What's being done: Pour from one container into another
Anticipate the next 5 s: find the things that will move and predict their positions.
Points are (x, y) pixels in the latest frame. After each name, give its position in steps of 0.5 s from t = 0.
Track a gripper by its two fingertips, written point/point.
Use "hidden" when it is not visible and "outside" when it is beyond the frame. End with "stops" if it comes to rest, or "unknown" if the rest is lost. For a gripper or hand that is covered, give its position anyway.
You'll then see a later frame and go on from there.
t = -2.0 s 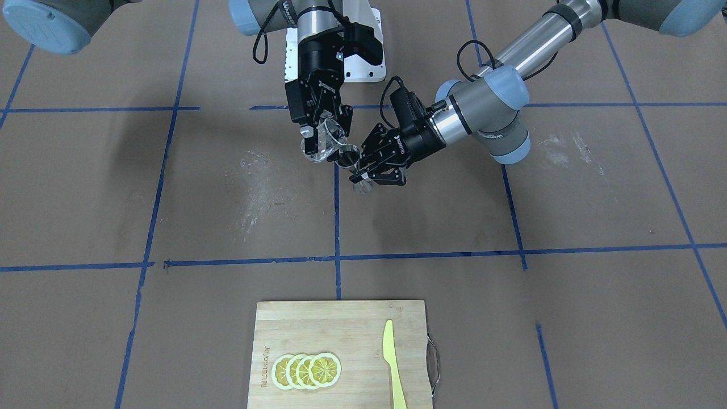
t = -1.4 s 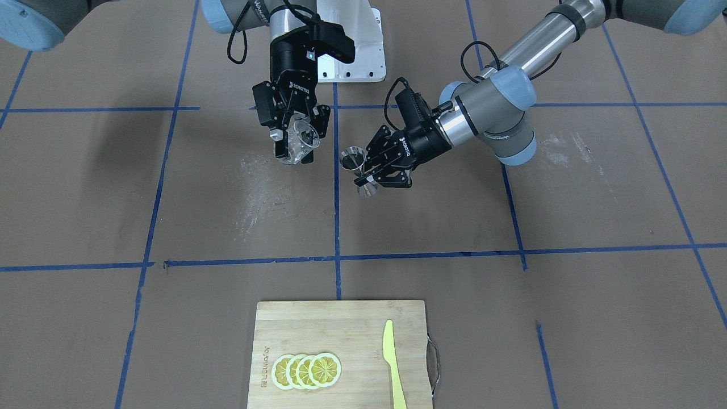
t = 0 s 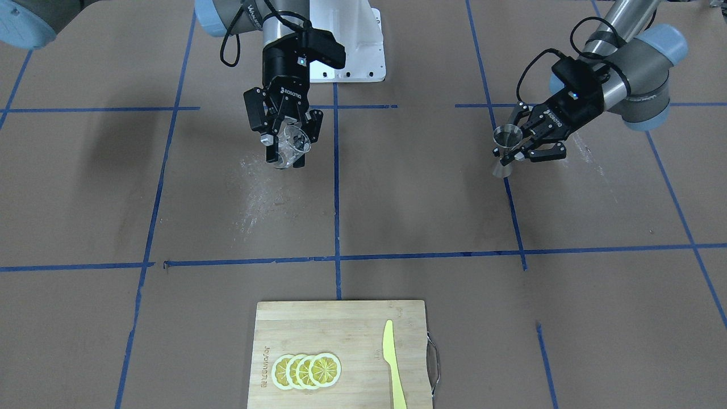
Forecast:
steel double-cone jigger: (505, 150) (564, 120) (589, 109) (594, 107) (578, 111) (564, 114) (574, 116) (583, 117) (570, 118) (557, 119) (543, 119)
robot's left gripper: (499, 164)/(493, 157) (555, 134)/(547, 126) (592, 120)/(584, 113) (589, 122)/(581, 115) (564, 125)/(557, 118) (554, 126)/(547, 120) (573, 129)/(565, 125) (575, 131)/(566, 128) (569, 131)/(560, 129) (552, 131)/(542, 129) (540, 132)/(531, 128)

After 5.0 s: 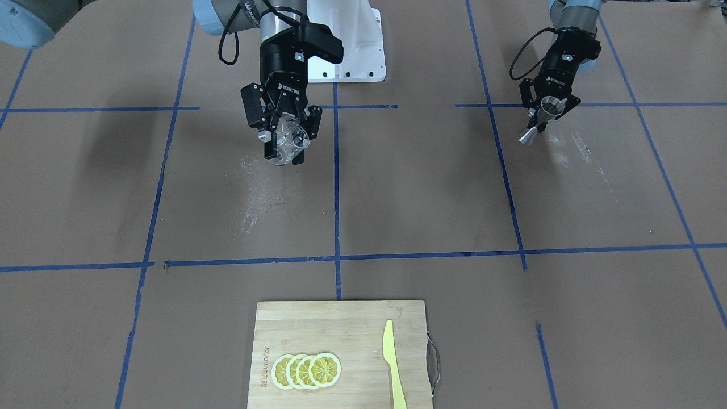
steel double-cone jigger: (543, 119) (546, 126) (548, 132) (541, 140) (538, 144) (534, 148) (531, 152) stops
robot's left gripper: (540, 132)/(531, 129) (542, 139)/(534, 135) (546, 145)/(537, 141) (535, 160)/(526, 157) (532, 164)/(524, 160) (529, 163)/(521, 160) stops

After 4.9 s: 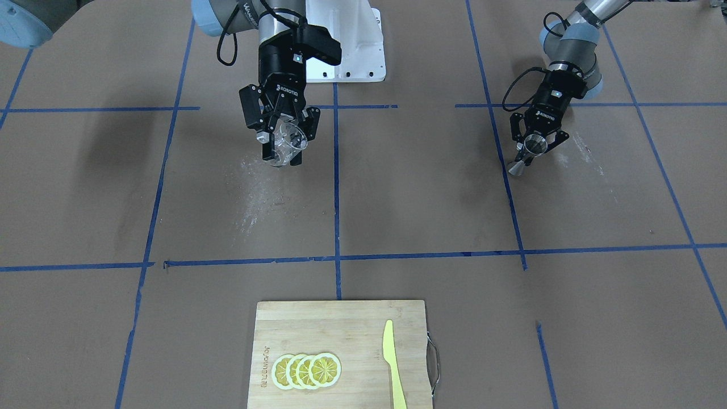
robot's left gripper: (526, 166)/(517, 162) (526, 166)/(517, 163) (527, 166)/(519, 162) (529, 166)/(521, 163) (525, 167)/(517, 164) (525, 168)/(517, 164) (526, 168)/(515, 164) (530, 168)/(512, 161) (542, 166)/(509, 151) (545, 162)/(509, 144) (543, 156)/(507, 138)

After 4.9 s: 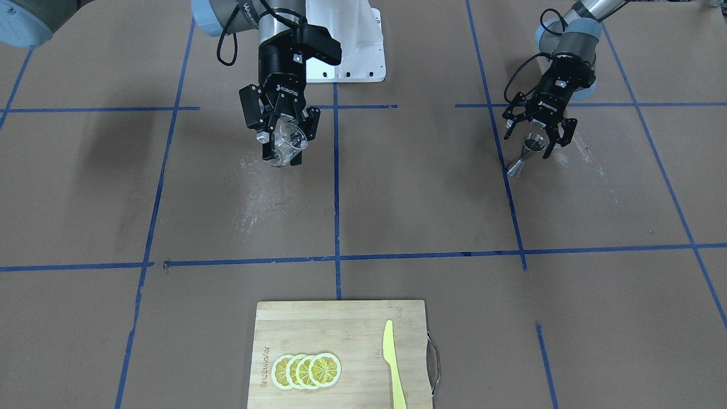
clear glass measuring cup: (287, 142) (287, 142) (287, 142) (287, 142) (287, 142) (287, 142) (287, 142) (286, 142) (278, 144) (244, 154) (210, 164)
robot's left gripper: (543, 157)/(507, 139) (553, 153)/(515, 134) (586, 156)/(544, 135) (665, 189)/(614, 170) outside/(692, 190) outside outside outside outside outside outside
robot's right gripper: (294, 166)/(270, 161) (294, 166)/(270, 161) (294, 166)/(270, 161) (294, 166)/(270, 161) (294, 166)/(270, 161) (293, 166)/(270, 162) (293, 165)/(269, 161) (293, 165)/(269, 161) (289, 166)/(265, 162) (265, 172)/(239, 170) (227, 182)/(199, 180)

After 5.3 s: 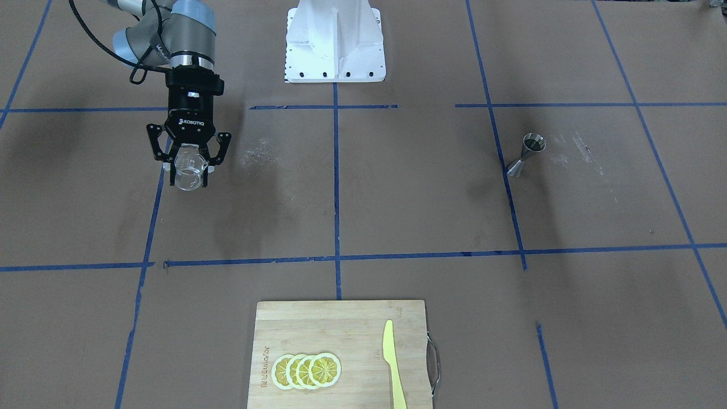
clear glass measuring cup: (190, 170) (171, 176) (153, 177) (148, 176) (147, 175) (146, 176) stops
robot's right gripper: (205, 187)/(177, 186) (183, 193)/(156, 192) (169, 193)/(144, 193) (154, 197)/(129, 196) (159, 191)/(136, 190) (158, 192)/(135, 190) (158, 192)/(136, 191) (156, 194)/(134, 193) (157, 194)/(135, 192) (164, 190)/(130, 188) (169, 188)/(129, 186)

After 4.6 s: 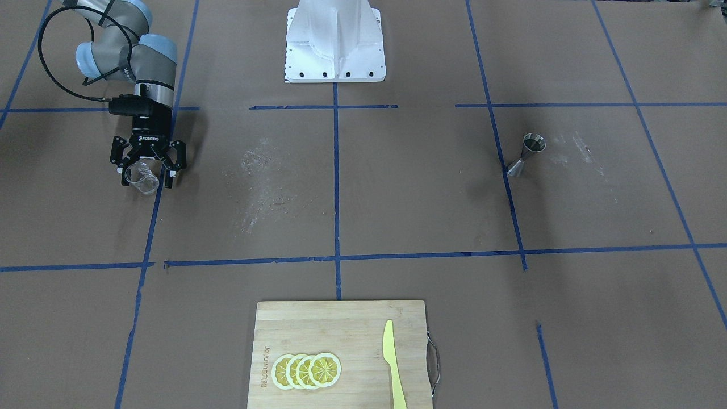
robot's right gripper: (166, 189)/(129, 187) (169, 188)/(129, 186) (162, 187)/(120, 184) (169, 180)/(125, 178) (161, 191)/(113, 189) (114, 224)/(59, 223) (1, 239)/outside outside outside outside outside

